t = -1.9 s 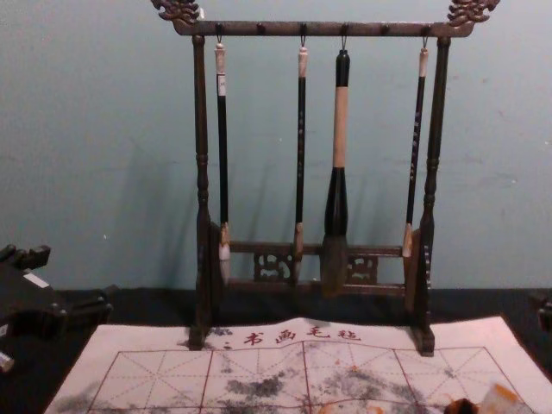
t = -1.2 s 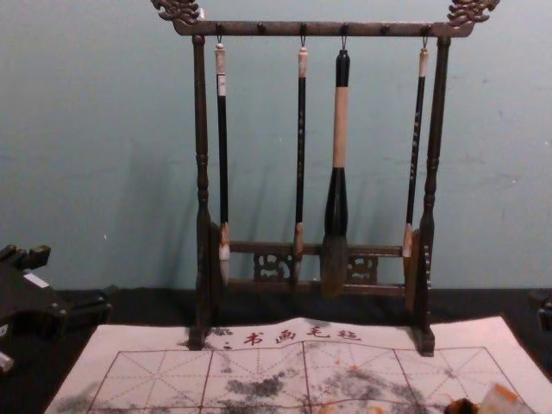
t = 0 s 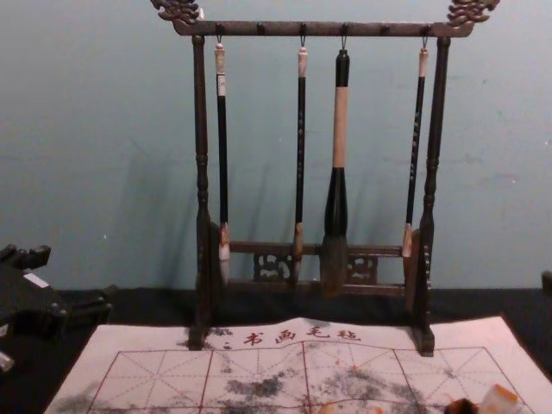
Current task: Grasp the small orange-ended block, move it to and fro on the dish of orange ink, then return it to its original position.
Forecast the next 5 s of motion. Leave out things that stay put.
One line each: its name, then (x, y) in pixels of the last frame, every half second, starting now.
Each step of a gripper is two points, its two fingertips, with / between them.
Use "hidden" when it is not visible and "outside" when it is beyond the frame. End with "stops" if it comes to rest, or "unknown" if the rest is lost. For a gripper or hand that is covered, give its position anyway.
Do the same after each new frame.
robot's right gripper: (550, 280)/outside (536, 311)/outside (510, 393)/(550, 341) outside/(528, 368) outside/(522, 373) outside/(517, 379) outside/(517, 379) outside/(512, 383) (494, 408)/(506, 393) (501, 404)/(505, 398) (501, 403)/(505, 397)

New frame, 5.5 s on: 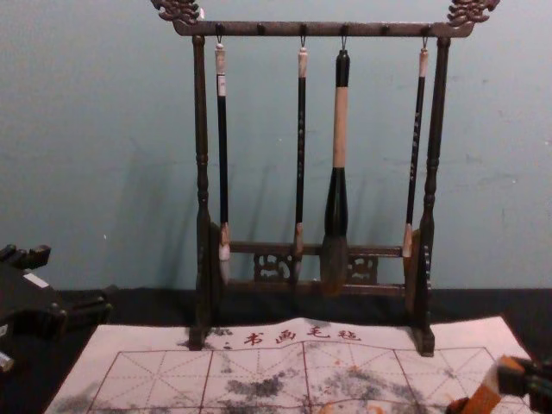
small orange-ended block: (488, 394) (482, 336) (448, 331) (396, 363) (348, 398) (326, 410) (314, 412) (314, 410) (321, 411) stops
robot's right gripper: (507, 372)/(511, 367) (512, 306)/(517, 301) (450, 287)/(454, 281) (385, 327)/(388, 319) (354, 375)/(357, 366) (331, 401)/(333, 391) (315, 406)/(318, 396) (318, 394)/(321, 385) (346, 400)/(348, 391) (335, 411)/(338, 401) outside/(323, 405)

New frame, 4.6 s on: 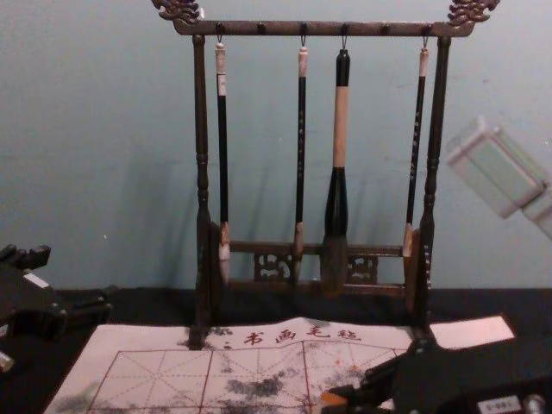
small orange-ended block: (329, 412) (324, 411) (320, 409) (323, 411) (325, 412) (332, 406) (338, 399) (333, 404) (327, 409) (326, 412) (341, 410)
robot's right gripper: (330, 412)/(333, 403) (320, 411)/(323, 401) (329, 390)/(332, 381) (342, 398)/(345, 389) outside/(329, 406) (319, 390)/(322, 382) (343, 378)/(346, 370) (344, 402)/(347, 392) outside/(332, 407) (326, 399)/(329, 390) (347, 392)/(350, 384)

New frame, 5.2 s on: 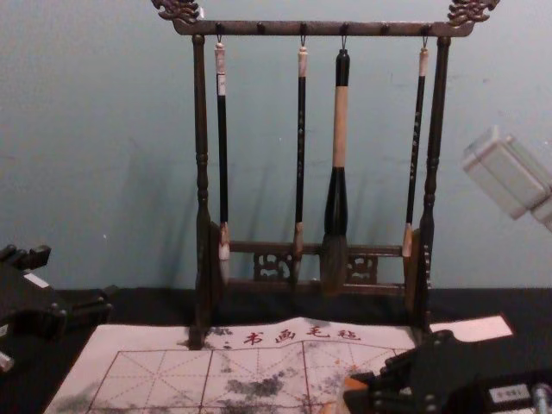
small orange-ended block: (348, 410) (348, 400) (413, 378) (479, 356) (506, 364) (506, 387) (496, 393) (483, 406) stops
robot's right gripper: (352, 397)/(355, 389) (356, 380)/(358, 372) (406, 328)/(409, 321) (500, 309)/(503, 302) (523, 346)/(527, 340) (521, 360)/(524, 354) (505, 370)/(509, 364) (492, 390)/(495, 384) (489, 392)/(492, 386) (487, 393)/(492, 383) (477, 406)/(494, 373)

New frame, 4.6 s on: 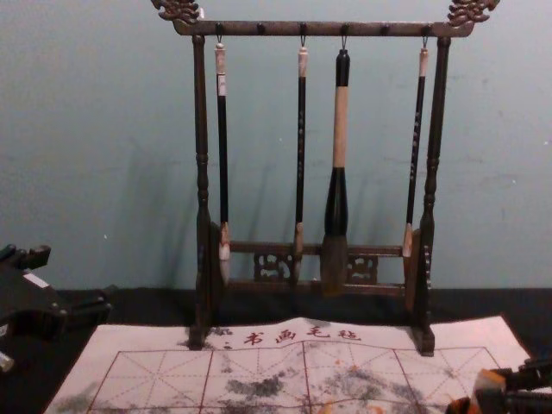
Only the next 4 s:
small orange-ended block: (481, 405) (481, 404) (481, 404) (481, 404) (481, 404) (488, 407) (495, 411) stops
robot's right gripper: (484, 395)/(492, 381) (475, 408)/(496, 370) (471, 401)/(500, 351) (505, 294)/outside (523, 358)/outside (524, 353)/outside stops

